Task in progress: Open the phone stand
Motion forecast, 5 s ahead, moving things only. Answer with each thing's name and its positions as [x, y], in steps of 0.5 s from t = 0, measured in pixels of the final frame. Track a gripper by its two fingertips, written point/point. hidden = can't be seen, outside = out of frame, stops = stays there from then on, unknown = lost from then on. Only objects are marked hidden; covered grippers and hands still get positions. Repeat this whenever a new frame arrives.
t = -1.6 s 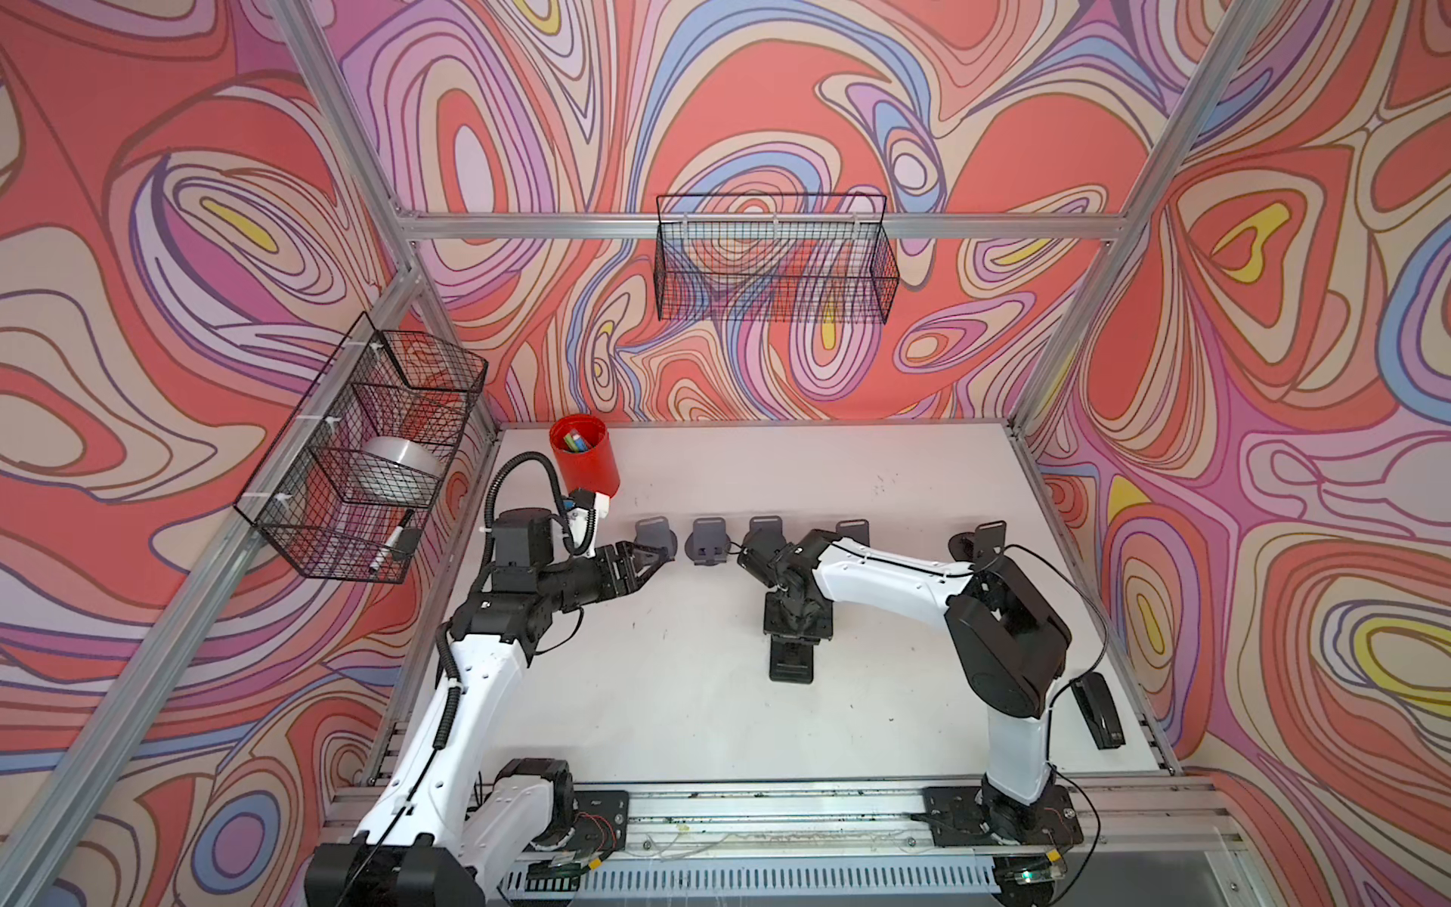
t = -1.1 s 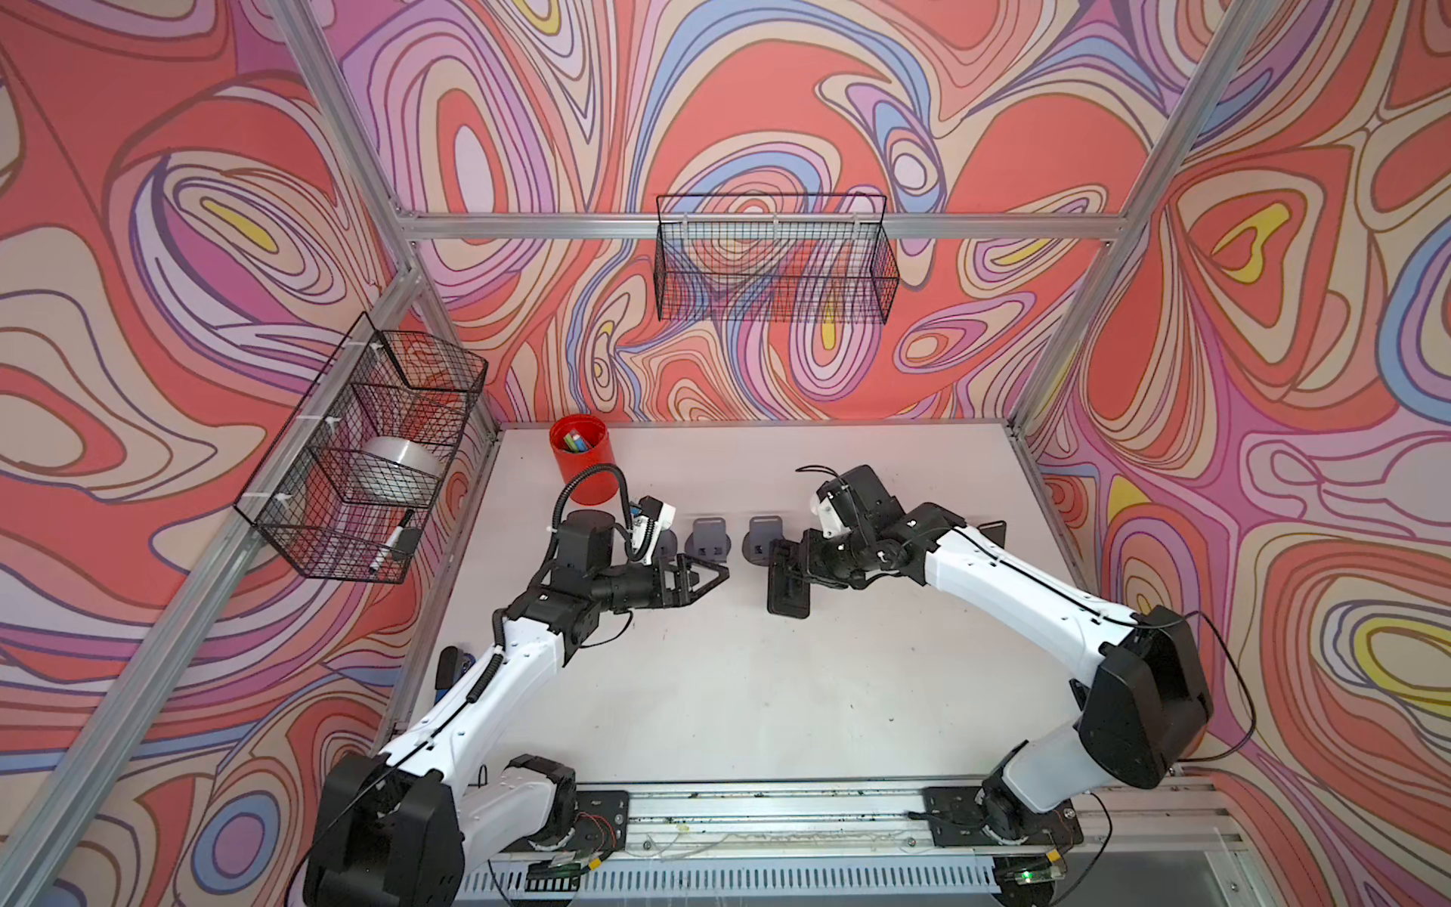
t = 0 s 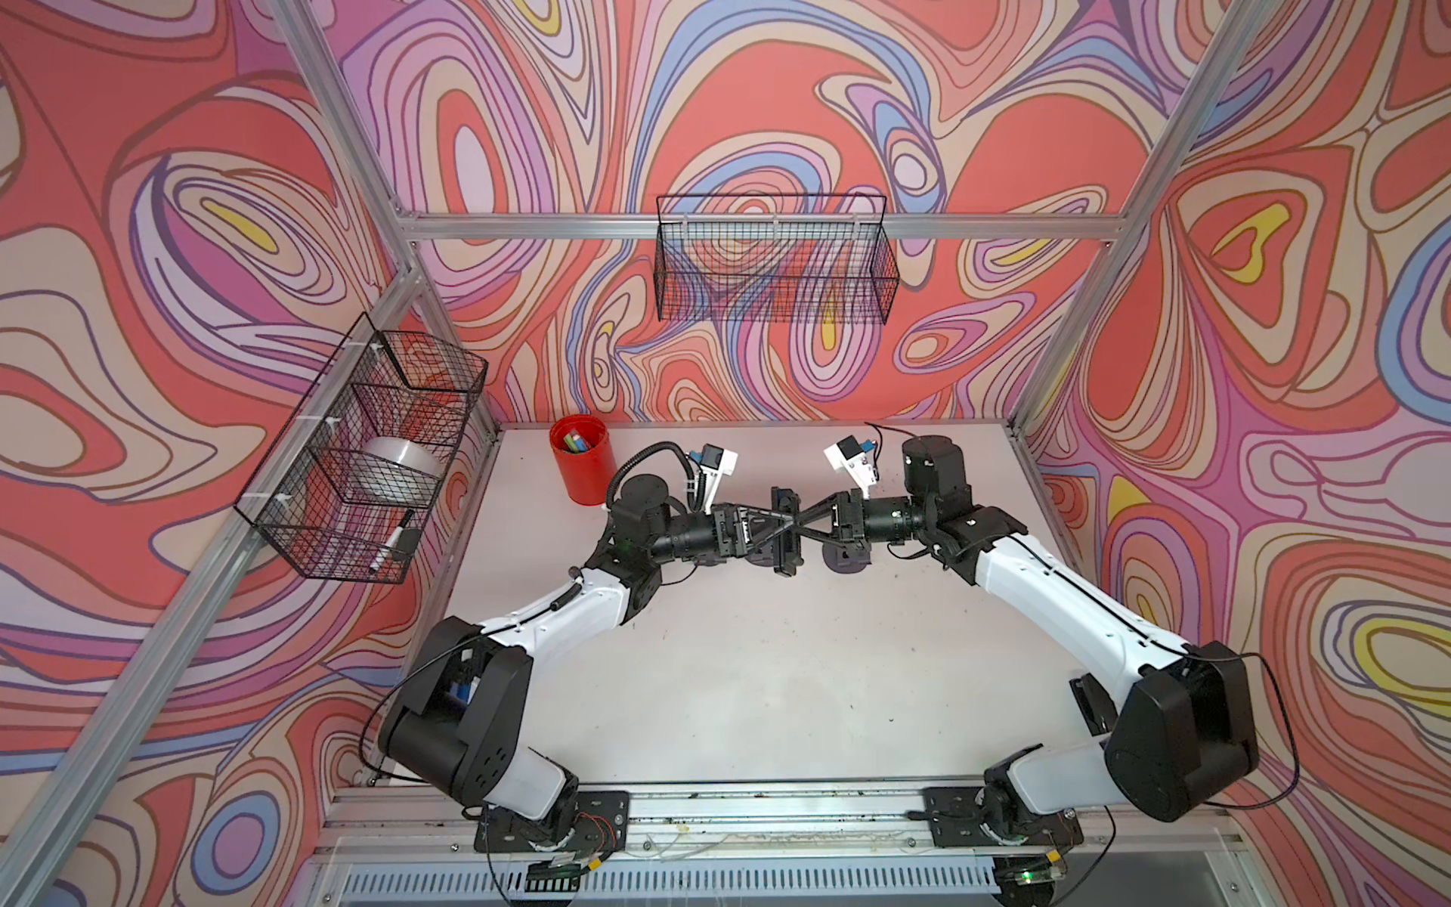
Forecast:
black folding phone stand: [784, 531] [783, 522] [781, 514] [780, 506] [777, 503] [775, 503] [775, 506] [764, 501] [739, 492] [750, 492] [760, 493]
robot's left gripper: [777, 519]/[792, 522] [787, 508]/[797, 511] [792, 510]/[801, 513] [792, 510]/[798, 510] [792, 505]/[799, 505] [783, 508]/[790, 508] [782, 513]/[788, 513] [780, 514]/[786, 514] [749, 495]/[755, 493] [770, 503]/[776, 501] [769, 492]/[776, 490]
robot's right gripper: [789, 523]/[792, 527] [787, 517]/[789, 520] [785, 507]/[786, 510] [785, 499]/[785, 501] [785, 495]/[786, 496] [782, 499]/[783, 500] [783, 506]/[784, 507] [786, 508]/[786, 509] [811, 502]/[811, 502] [771, 501]/[777, 500] [761, 500]/[768, 498]

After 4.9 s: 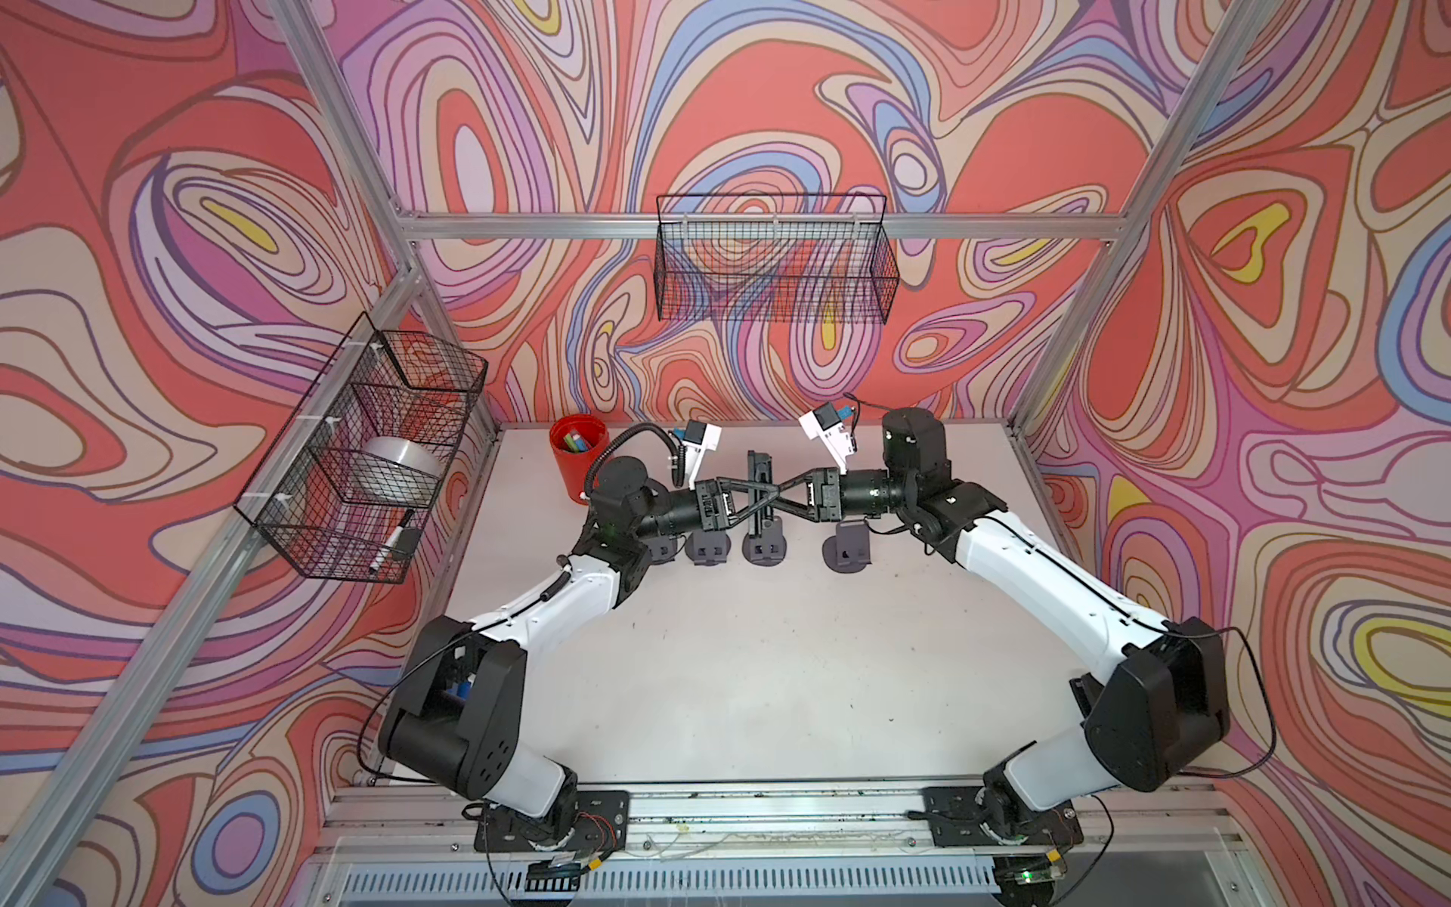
robot's right gripper: [762, 498]/[768, 496] [760, 496]/[764, 495] [764, 494]/[767, 494] [776, 514]/[779, 513] [782, 520]/[785, 520] [790, 522]/[792, 522] [797, 526]/[800, 526] [802, 519]/[804, 518] [815, 496]/[819, 496] [813, 501]/[831, 495] [825, 524]/[846, 525]

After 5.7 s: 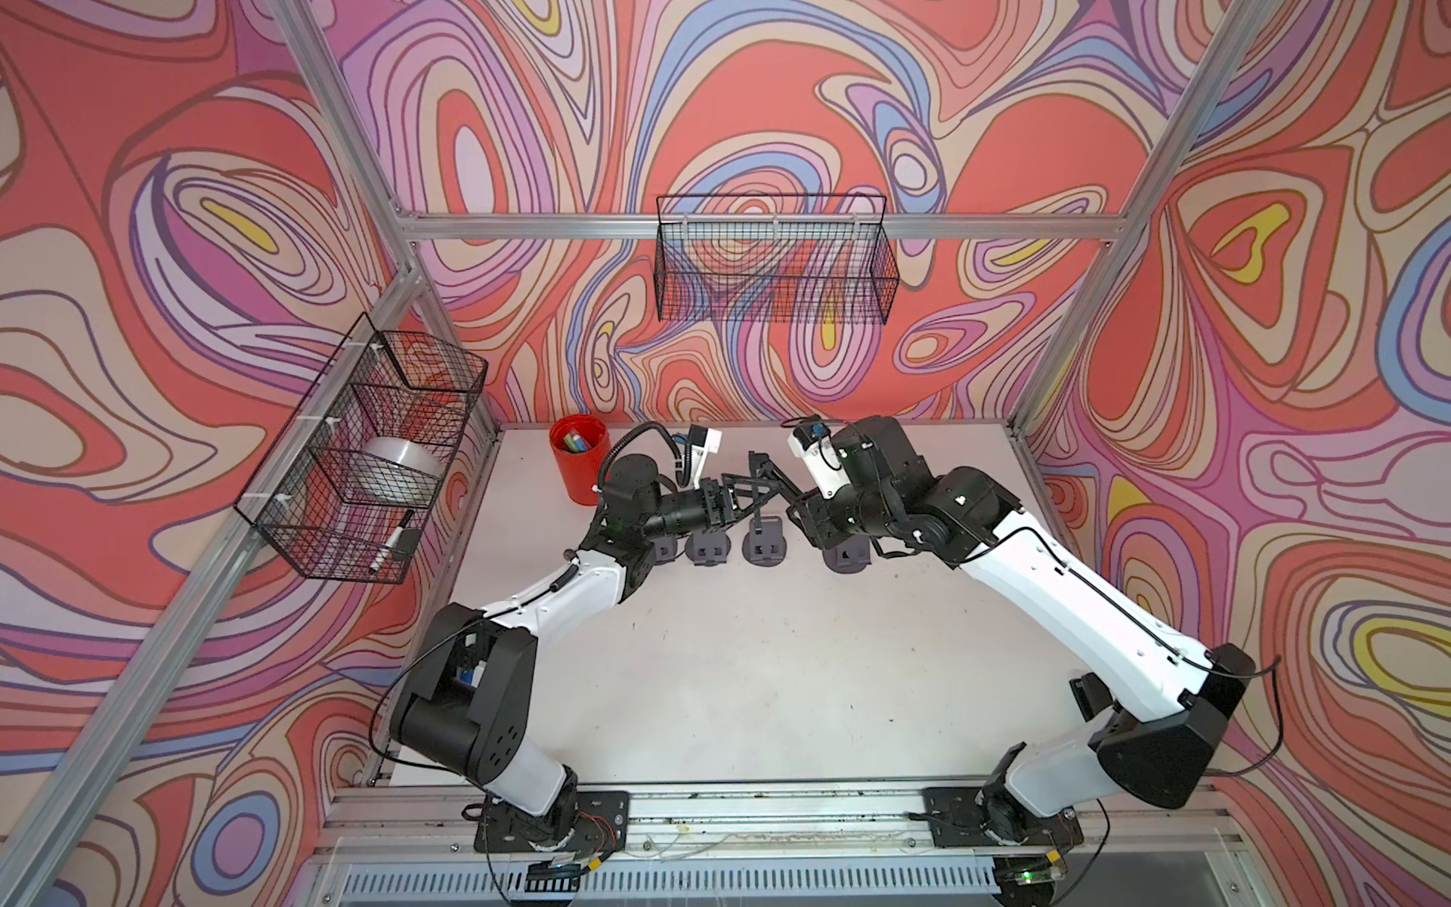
robot's left gripper: [767, 498]/[777, 491] [773, 501]/[782, 494] [774, 504]/[783, 494] [764, 492]/[783, 485] [754, 500]/[776, 495] [752, 510]/[782, 505] [728, 500]/[767, 499] [747, 499]/[775, 504] [753, 495]/[774, 500] stops
robot's right gripper: [790, 513]/[816, 498] [797, 513]/[818, 500] [800, 511]/[810, 503] [797, 503]/[807, 495] [789, 509]/[798, 502] [793, 503]/[802, 496] [806, 493]/[816, 486] stops

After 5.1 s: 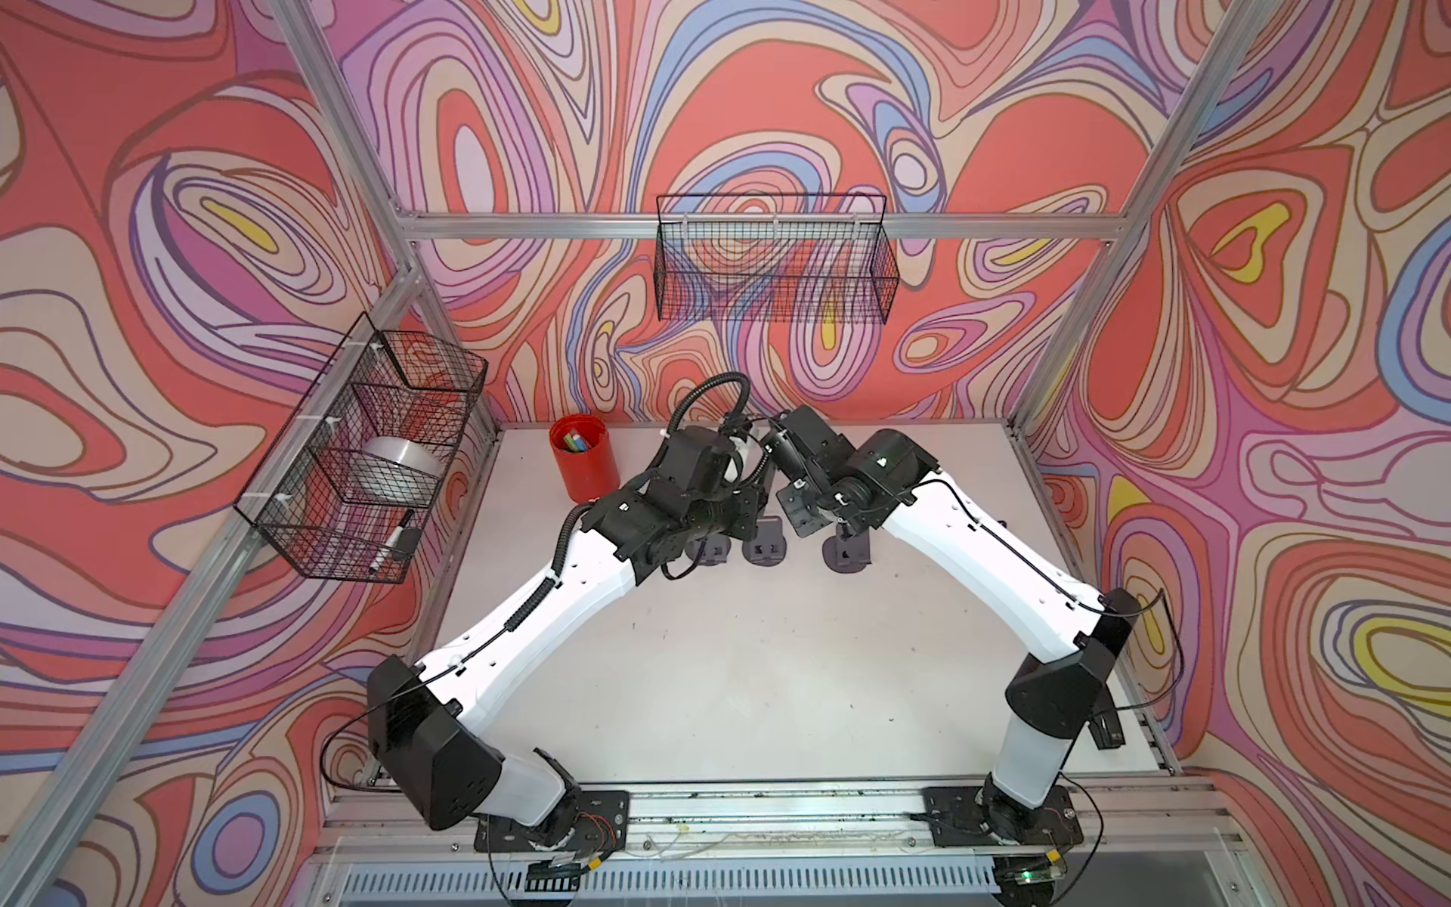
robot's right gripper: [807, 500]/[818, 494] [804, 509]/[814, 503] [806, 513]/[815, 505] [806, 514]/[815, 506] [795, 517]/[813, 502] [819, 503]/[856, 483] [820, 489]/[850, 478] [818, 459]/[834, 447] [797, 454]/[808, 442] stops

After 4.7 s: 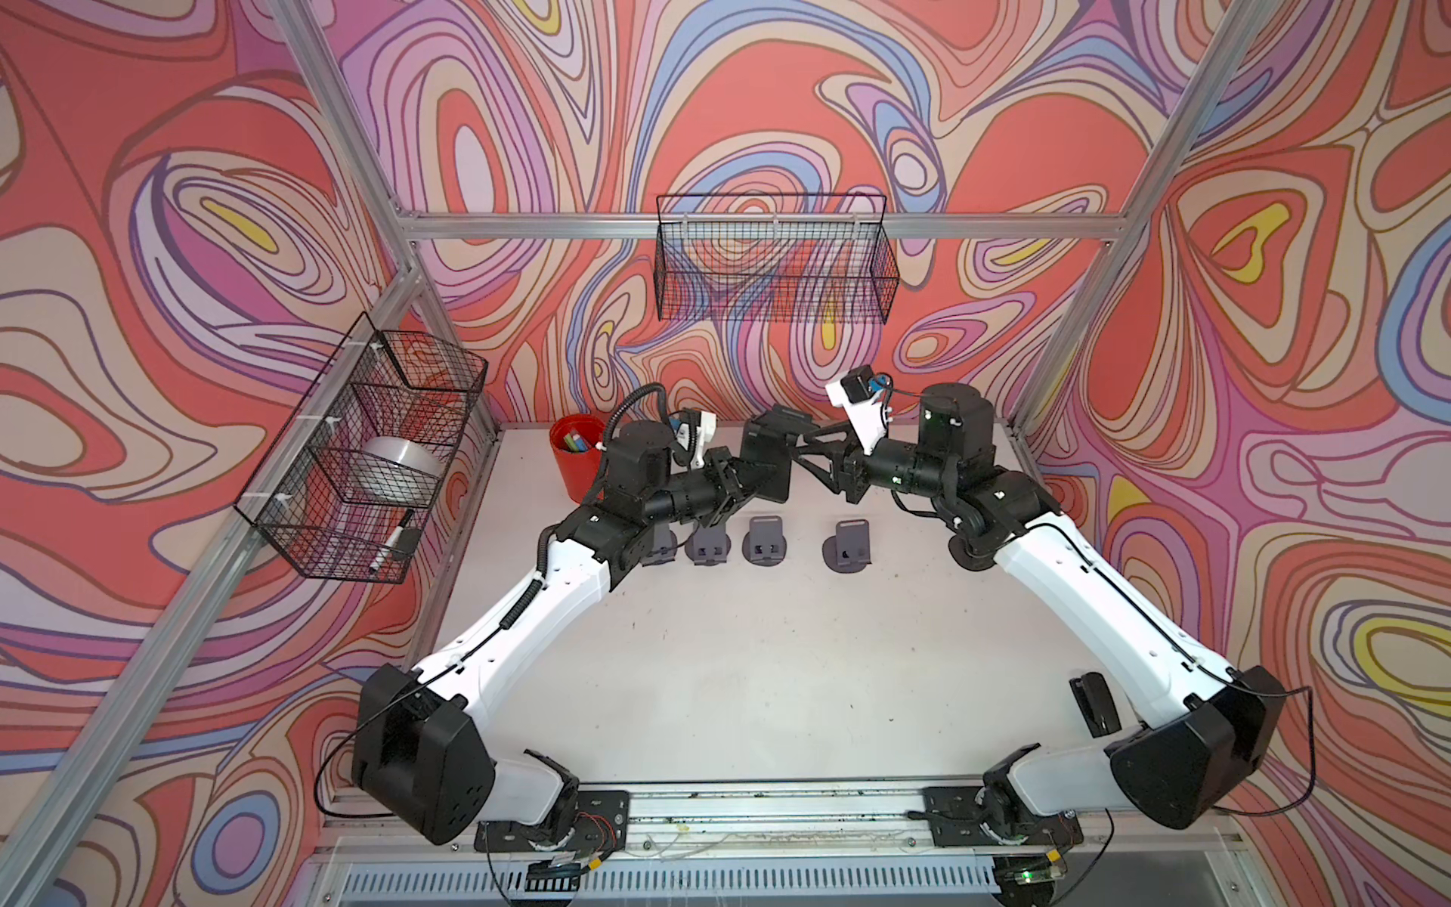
black folding phone stand: [773, 449] [773, 449] [773, 449] [775, 449] [775, 449] [776, 449] [780, 447] [784, 445] [784, 444] [786, 443] [759, 478]
robot's left gripper: [774, 476]/[776, 474] [774, 476]/[776, 474] [776, 477]/[777, 476] [775, 479]/[776, 478] [771, 477]/[773, 475] [767, 472]/[769, 471] [774, 466]/[775, 465] [779, 462]/[780, 462] [780, 463]/[782, 462] [782, 461]/[784, 461] [753, 501]/[754, 500]
robot's right gripper: [791, 452]/[803, 438] [793, 448]/[807, 433] [788, 446]/[798, 434] [792, 443]/[794, 440] [793, 449]/[795, 446] [791, 455]/[792, 453] [796, 461]/[797, 459] [800, 462]/[801, 460] [801, 464]/[801, 463] [803, 466]/[804, 463] [812, 490]/[823, 467]

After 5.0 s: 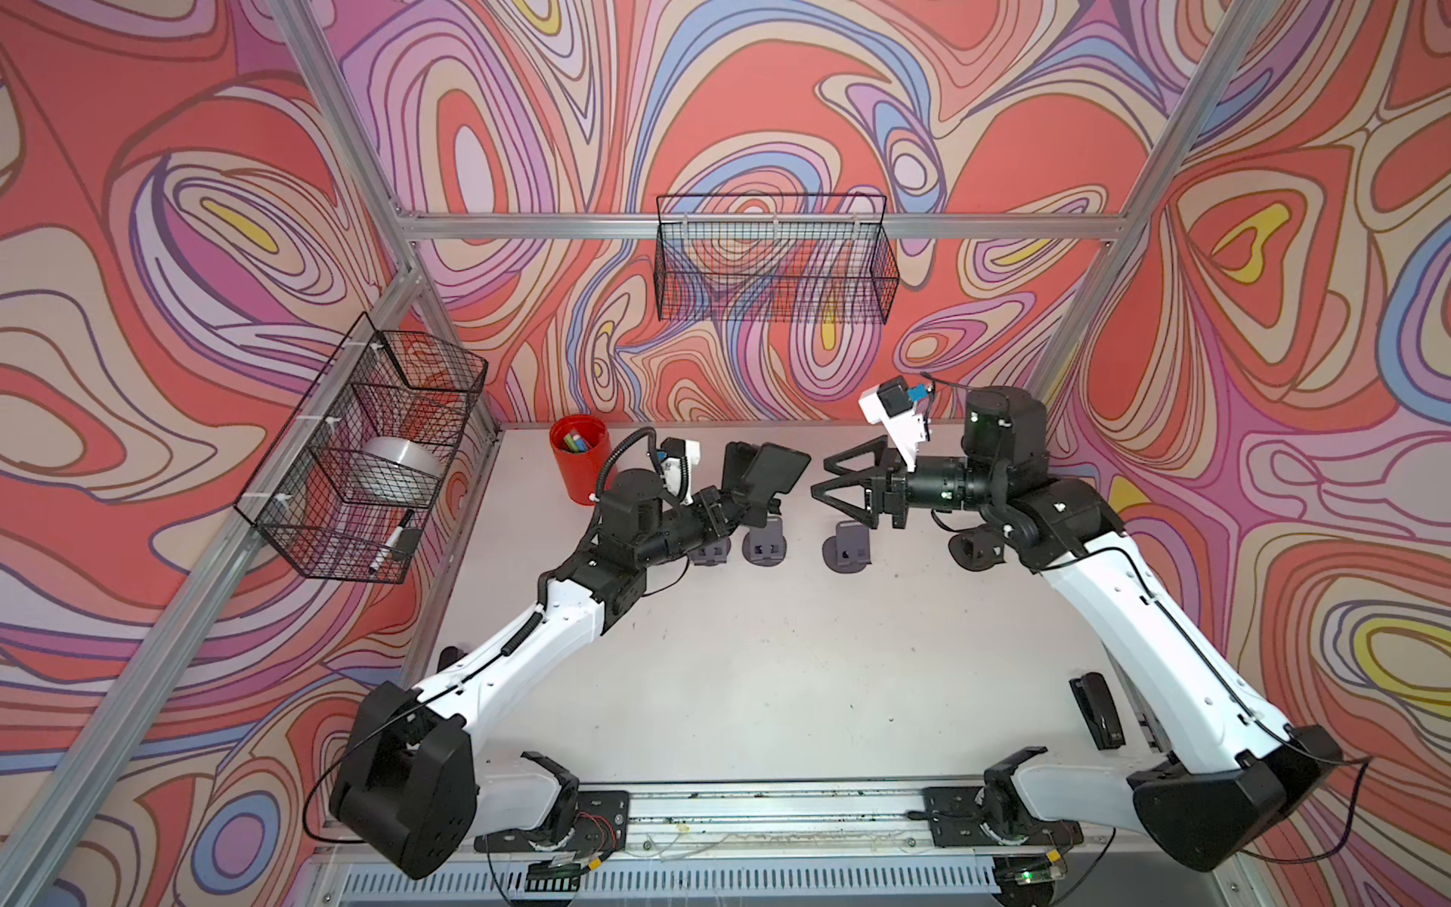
black folding phone stand: [759, 478] [743, 586] [746, 613] [752, 620] [753, 626] stops
robot's left gripper: [753, 501]/[754, 500] [730, 615]/[731, 614] [742, 636]/[743, 634] [748, 646]/[750, 644] [741, 653]/[749, 645] [721, 659]/[736, 649] [685, 640]/[710, 631] [595, 579]/[650, 561] [546, 562]/[606, 550] [540, 571]/[597, 562] [549, 573]/[605, 567]
robot's right gripper: [812, 490]/[824, 467] [823, 492]/[838, 466] [819, 484]/[837, 460] [819, 484]/[838, 461] [819, 490]/[838, 468] [820, 491]/[839, 468] [829, 495]/[854, 478] [884, 521]/[934, 524] [910, 548]/[970, 558] [915, 550]/[973, 556] [918, 528]/[974, 533]

